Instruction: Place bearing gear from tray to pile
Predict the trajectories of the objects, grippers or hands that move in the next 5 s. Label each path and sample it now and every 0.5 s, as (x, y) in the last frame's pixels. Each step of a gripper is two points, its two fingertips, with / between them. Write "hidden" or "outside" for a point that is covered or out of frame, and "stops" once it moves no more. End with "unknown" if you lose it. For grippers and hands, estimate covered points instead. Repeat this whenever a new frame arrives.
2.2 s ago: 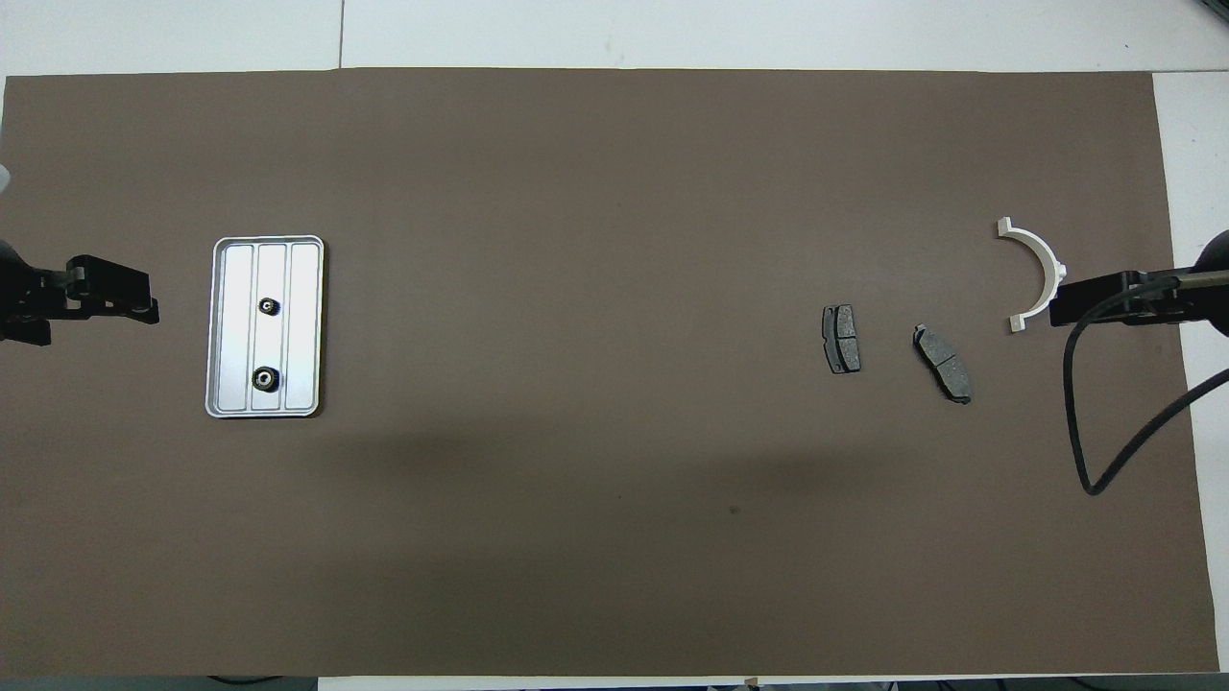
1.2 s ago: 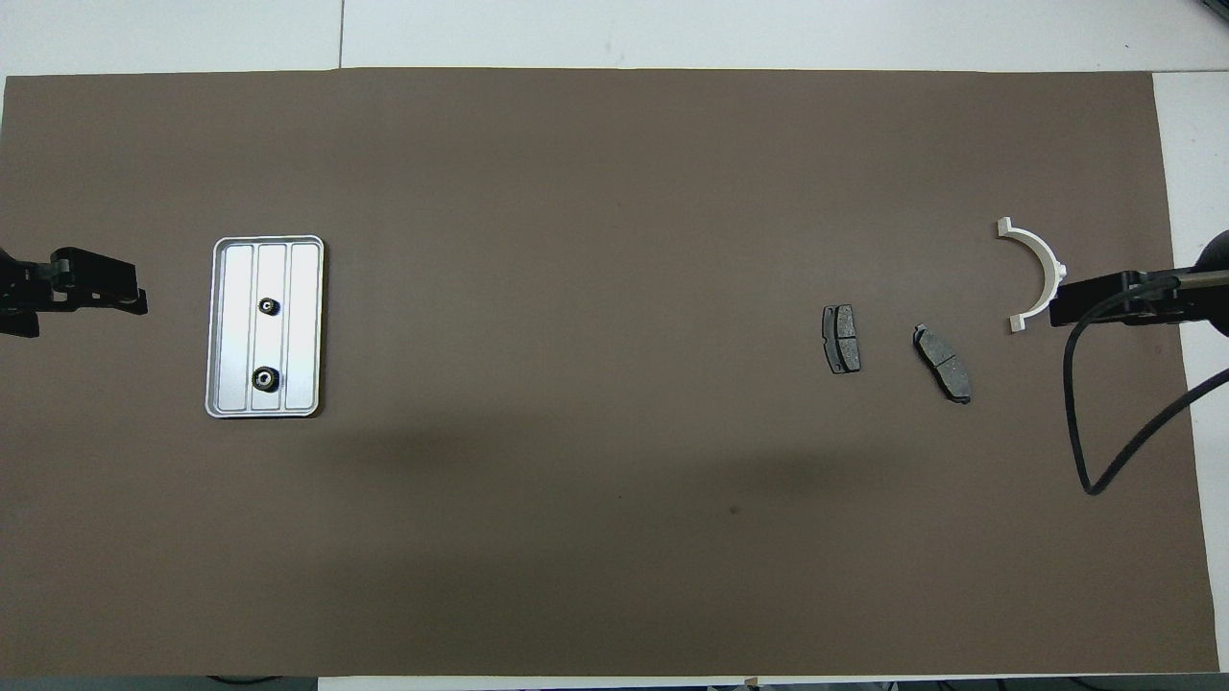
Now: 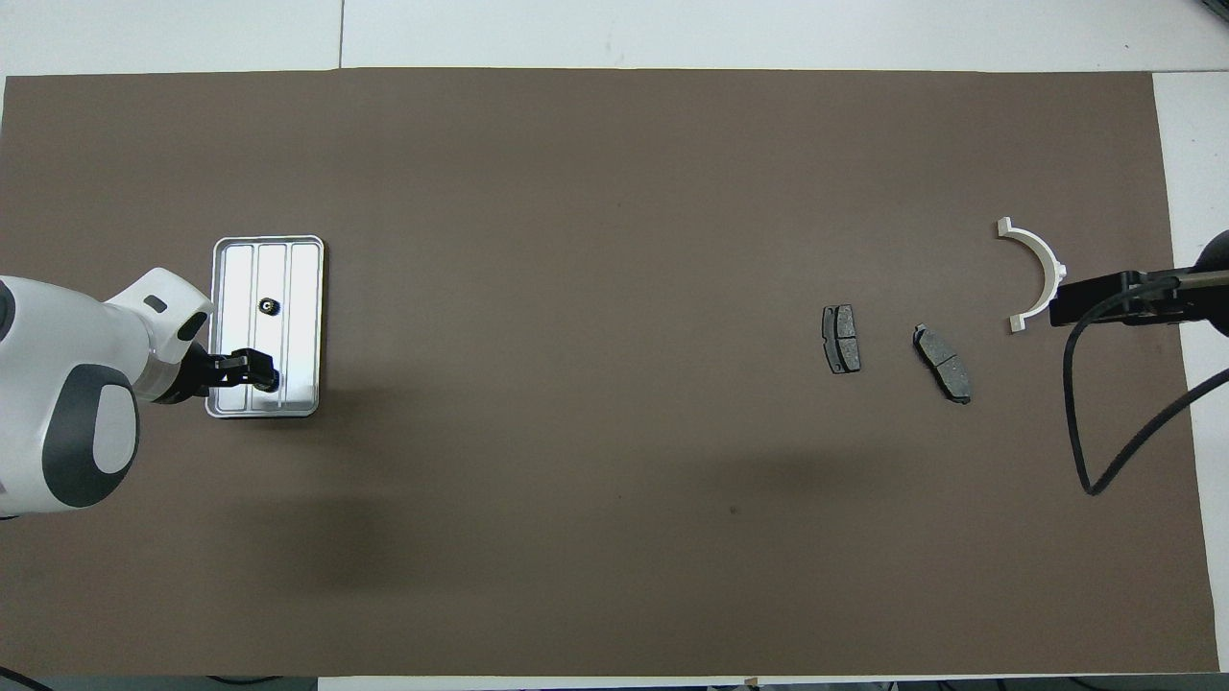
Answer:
larger black bearing gear: (265, 378) (265, 378) (265, 378) (265, 378) hidden hidden hidden hidden (568, 326) stops
robot's left gripper: (265, 373)/(206, 384) (284, 369)/(229, 380) (285, 371)/(238, 381) (277, 371)/(252, 376) (280, 346)/(255, 353) (469, 307)/(447, 321) (572, 309)/(552, 323) (579, 317)/(559, 331) (551, 295)/(503, 327) (312, 278)/(241, 298) (291, 286)/(223, 296)
robot's right gripper: (1168, 310)/(1058, 312) (1165, 309)/(1055, 313) (1166, 309)/(1056, 313) (1167, 309)/(1057, 313) (1166, 309)/(1056, 313) (1165, 309)/(1055, 313) (1164, 310)/(1055, 313) (1164, 310)/(1054, 313) (1163, 310)/(1053, 313) (1028, 347)/(922, 320) (784, 361)/(706, 317)

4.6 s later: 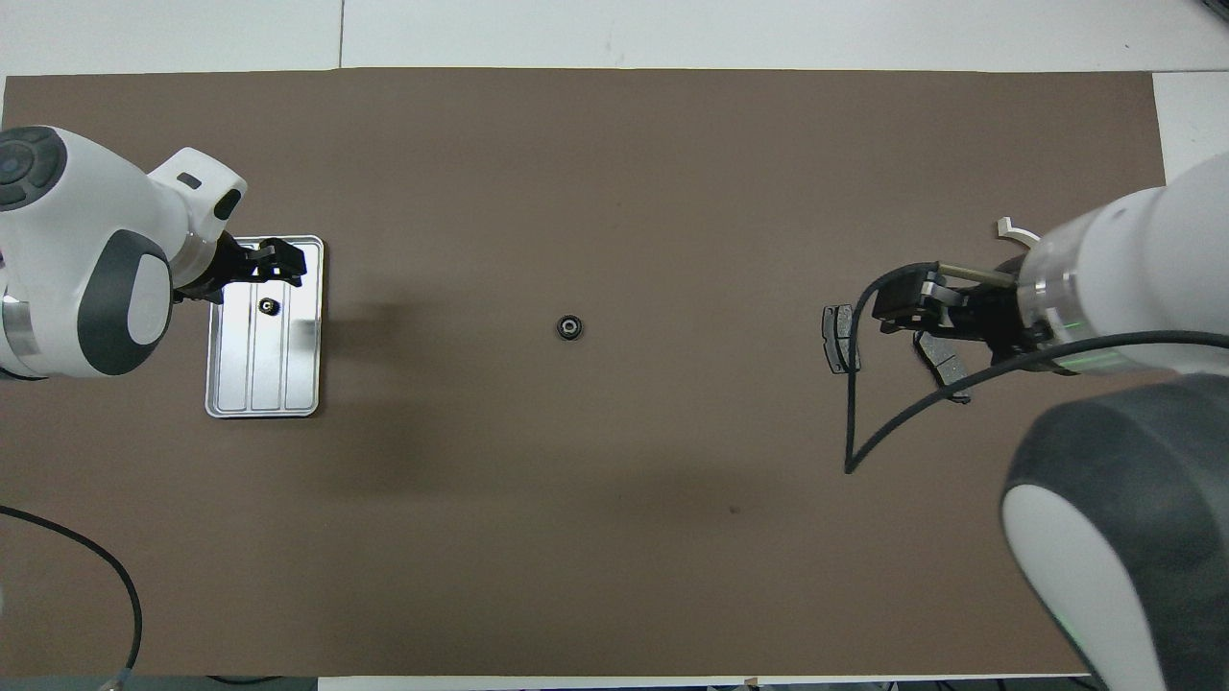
robot's left gripper: (285, 276)/(213, 291) (287, 292)/(220, 302) (285, 305)/(244, 314) (285, 303)/(245, 313) (281, 302)/(247, 310) (279, 301)/(253, 307) (275, 304)/(258, 308) (260, 298)/(242, 303) (293, 298)/(275, 304) (429, 302)/(413, 311) (563, 319)/(548, 328)
robot's right gripper: (962, 355)/(862, 323) (725, 362)/(656, 314) (614, 345)/(561, 300) (604, 340)/(553, 300) (597, 342)/(550, 305) (590, 350)/(544, 315) (584, 344)/(548, 318) (578, 337)/(556, 321) (602, 327)/(582, 314) (764, 252)/(734, 247) (947, 190)/(917, 194)

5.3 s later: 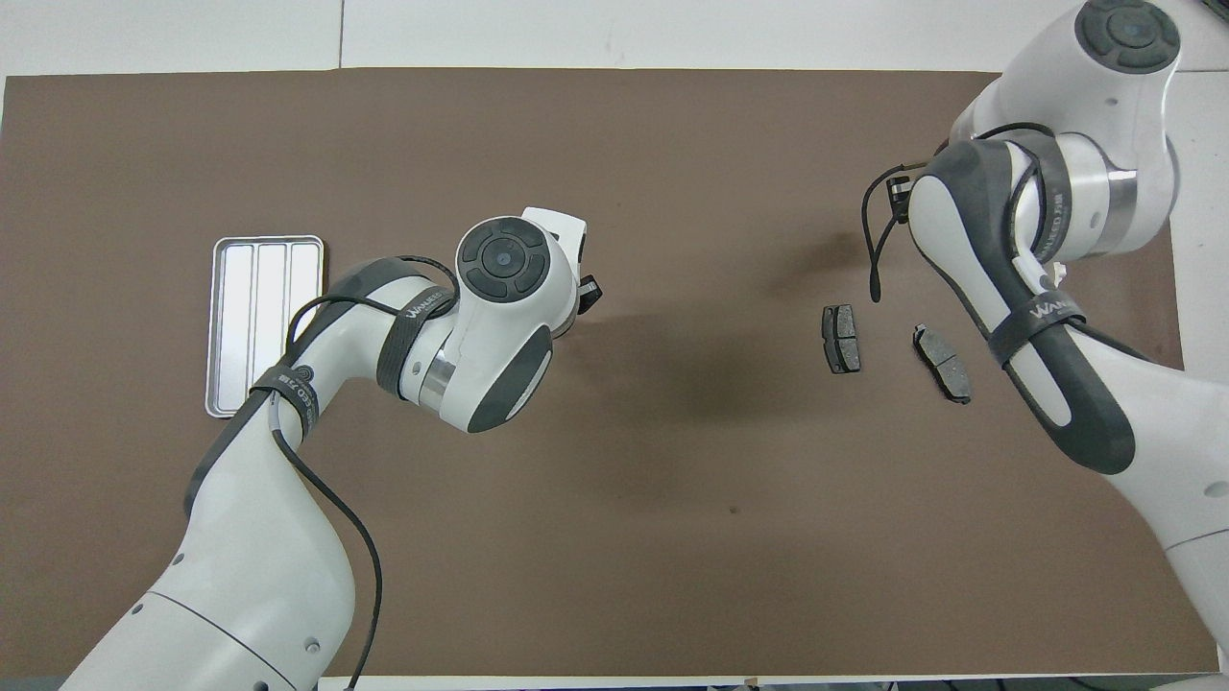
robot's left gripper: (560, 315)/(546, 324) (577, 330)/(563, 338) (518, 284)/(466, 318) (134, 313)/(30, 356) (97, 355)/outside (87, 332)/outside (100, 326)/outside (118, 333)/(2, 346) (116, 337)/outside (123, 343)/(11, 357) (123, 343)/(11, 358)
robot's right gripper: (934, 209)/(907, 212) (899, 228)/(874, 232) (893, 234)/(869, 238) (887, 238)/(821, 240) (689, 326)/(620, 296) (607, 366)/(548, 333) (600, 354)/(542, 322) (600, 354)/(550, 326) (582, 341)/(564, 331) (606, 333)/(591, 325) (808, 225)/(787, 224)

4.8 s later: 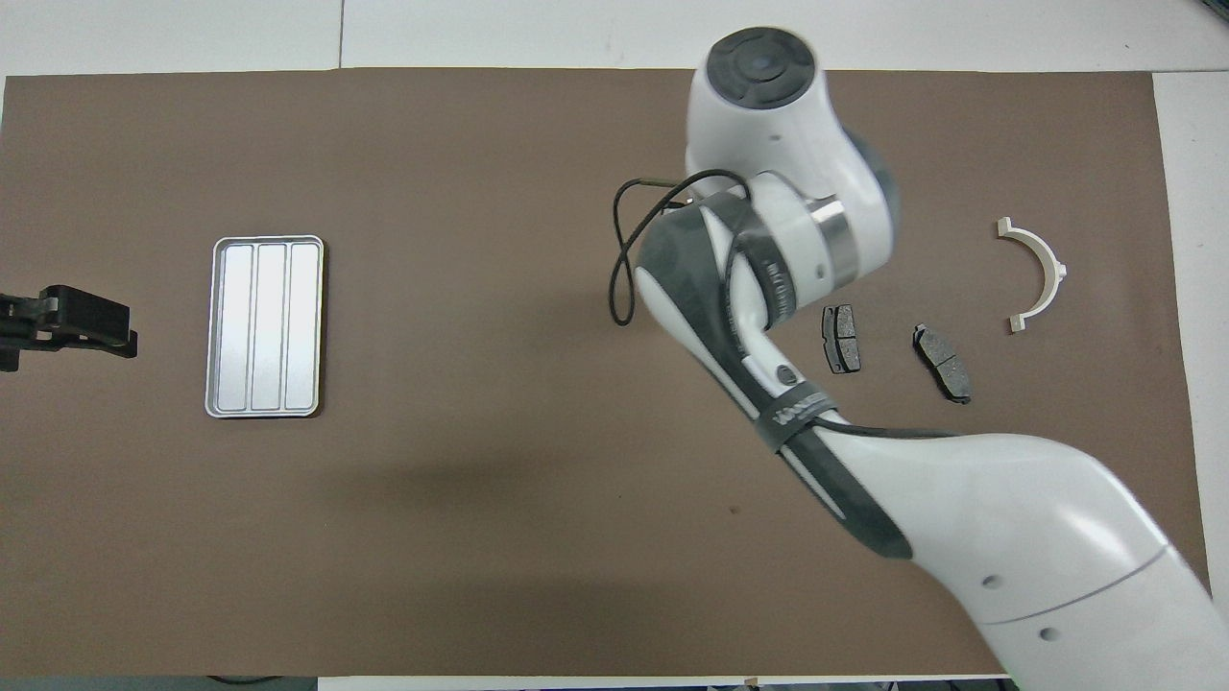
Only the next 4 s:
robot's right gripper: (724, 260)/(704, 256) (952, 189)/(933, 193) (950, 213)/(933, 216) (940, 217)/(923, 221) (963, 200)/(905, 215) (1023, 198)/(939, 222) (1081, 224)/(986, 251) (1153, 307)/(1045, 333) (1159, 330)/(1050, 347)

